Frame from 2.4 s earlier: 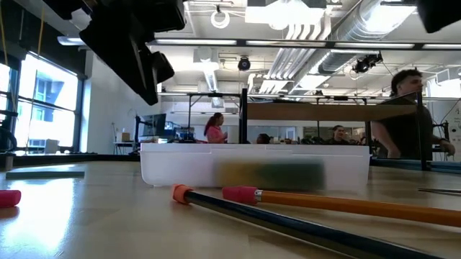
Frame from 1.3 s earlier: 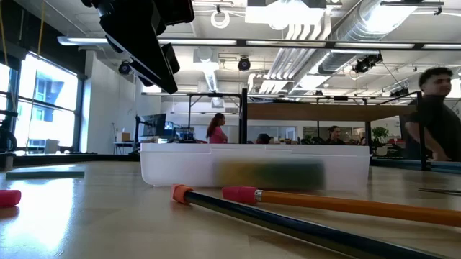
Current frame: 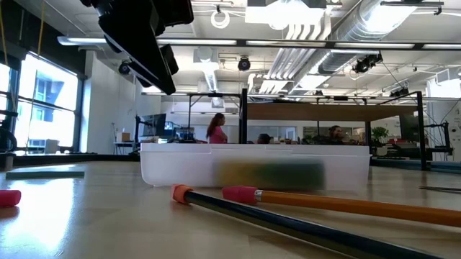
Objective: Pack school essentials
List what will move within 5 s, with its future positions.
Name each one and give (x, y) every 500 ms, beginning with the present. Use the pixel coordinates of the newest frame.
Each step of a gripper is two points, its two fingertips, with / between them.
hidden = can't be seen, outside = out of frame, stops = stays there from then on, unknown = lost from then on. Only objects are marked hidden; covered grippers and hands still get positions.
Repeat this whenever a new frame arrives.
red-handled scissors: (452, 190) (445, 157) (434, 112) (424, 68) (324, 49) (288, 77) (271, 80) (274, 113) (271, 121) (271, 135) (271, 144)
robot's left gripper: (171, 81)/(164, 68) (153, 92)/(144, 81) (152, 93)/(143, 82) (140, 99)/(130, 90) (121, 98)/(105, 88) (116, 109)/(103, 104) (100, 115)/(88, 114) (110, 113)/(99, 114) (115, 113)/(106, 114) stops
robot's right gripper: outside outside outside outside (358, 62)/(356, 64) (316, 90)/(315, 91) (302, 87)/(301, 89) (308, 125)/(307, 126) (305, 128)/(304, 129) (311, 142)/(309, 143) (310, 142)/(305, 143)

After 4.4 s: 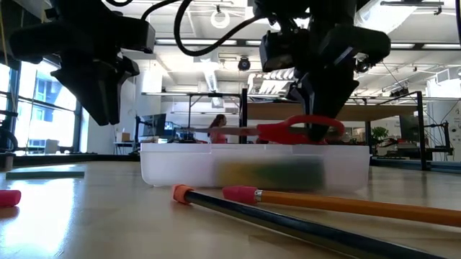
red-handled scissors: (271, 134) (271, 144) stops
robot's left gripper: (115, 113)/(105, 114) (115, 113)/(105, 114) (115, 113)/(106, 114) (115, 113)/(106, 114) (115, 113)/(106, 114) (115, 113)/(106, 114) (125, 111)/(112, 111) (89, 102)/(69, 84) outside outside outside
robot's right gripper: (311, 142)/(309, 142) (310, 142)/(306, 143) (316, 132)/(312, 134) (307, 126)/(303, 128) (308, 132)/(304, 135) (302, 110)/(298, 113) (318, 94)/(313, 94) (342, 93)/(340, 94) (339, 94)/(338, 95) (334, 91)/(333, 93) (332, 90)/(331, 92)

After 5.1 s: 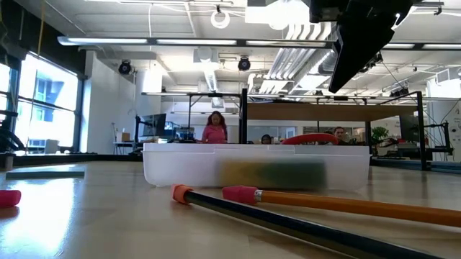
pink pen: (7, 199) (4, 201) (10, 188) (14, 186) (61, 164) (137, 127) (213, 91) (230, 95) (233, 110) (234, 119) hidden
robot's left gripper: outside outside outside outside (10, 126)/outside (179, 83)/(178, 81) (207, 89)/(207, 87) (210, 116)/(209, 114) (211, 120)/(210, 118) (211, 121)/(209, 118) (209, 108)/(207, 104)
robot's right gripper: (332, 90)/(331, 92) (331, 89)/(330, 92) (330, 89)/(330, 92) (330, 89)/(329, 91) (327, 79)/(326, 82) (311, 67)/(312, 72) (303, 74)/(306, 78) (298, 83)/(302, 86) (298, 84)/(302, 86) (298, 84)/(302, 86) (305, 78)/(308, 83)

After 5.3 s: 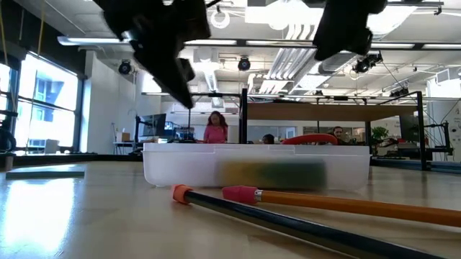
orange pencil with pink eraser: (353, 206) (353, 206) (353, 206) (353, 206) (353, 206) (353, 206) (353, 206) (353, 206) (349, 207) (355, 179) (328, 103)
robot's left gripper: (192, 96)/(188, 91) (139, 91)/(129, 85) (62, 114)/(43, 106) (61, 113)/(41, 105) (57, 114)/(37, 105) (42, 120)/(19, 113) (42, 120)/(20, 113) (43, 120)/(21, 113) (41, 122)/(19, 115) (31, 122)/(6, 114) (26, 126)/(1, 119)
robot's right gripper: (314, 48)/(316, 60) outside outside outside (391, 50)/(379, 67) (402, 121)/(382, 128) (416, 205)/(391, 194) (438, 243)/(415, 225) (437, 240)/(437, 240) (428, 204)/(427, 204) (328, 92)/(328, 92)

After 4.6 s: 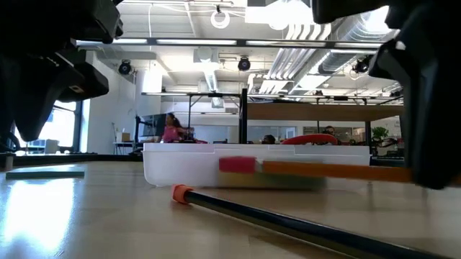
orange pencil with pink eraser: (357, 172) (321, 86) (267, 110) (251, 132) hidden hidden hidden hidden hidden hidden hidden
robot's left gripper: (28, 123)/(3, 116) (26, 126)/(1, 119) (27, 126)/(2, 119) (27, 126)/(1, 120) (27, 126)/(1, 120) (27, 126)/(1, 120) (29, 125)/(4, 118) (74, 102)/(35, 89) (188, 7)/outside (216, 34)/(189, 21) (231, 101)/(205, 99)
robot's right gripper: (416, 186)/(416, 186) (313, 91)/(313, 91) (271, 112)/(271, 112) (253, 133)/(253, 133) (254, 136)/(254, 135) (253, 125)/(254, 125) (261, 85)/(261, 88) (288, 66)/(290, 69) (309, 38)/(314, 40) (310, 23)/(315, 25) (313, 23)/(318, 26)

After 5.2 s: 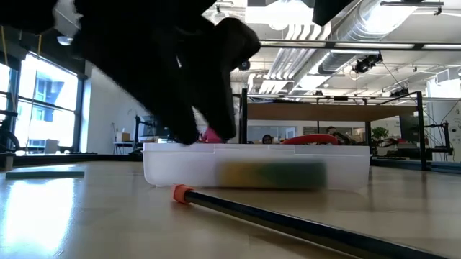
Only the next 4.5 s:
dark pencil with orange eraser: (303, 229) (303, 229) (310, 226) (317, 222) (256, 230) (233, 231) (236, 230) (256, 230) (276, 229) (325, 219)
robot's left gripper: (231, 117)/(200, 118) (224, 176)/(188, 192) (204, 189)/(186, 196) (191, 195)/(189, 196) (184, 173)/(184, 173) (182, 172)/(180, 173) (185, 172)/(157, 182) (194, 172)/(165, 180) (198, 185)/(175, 192) (183, 191)/(180, 192)

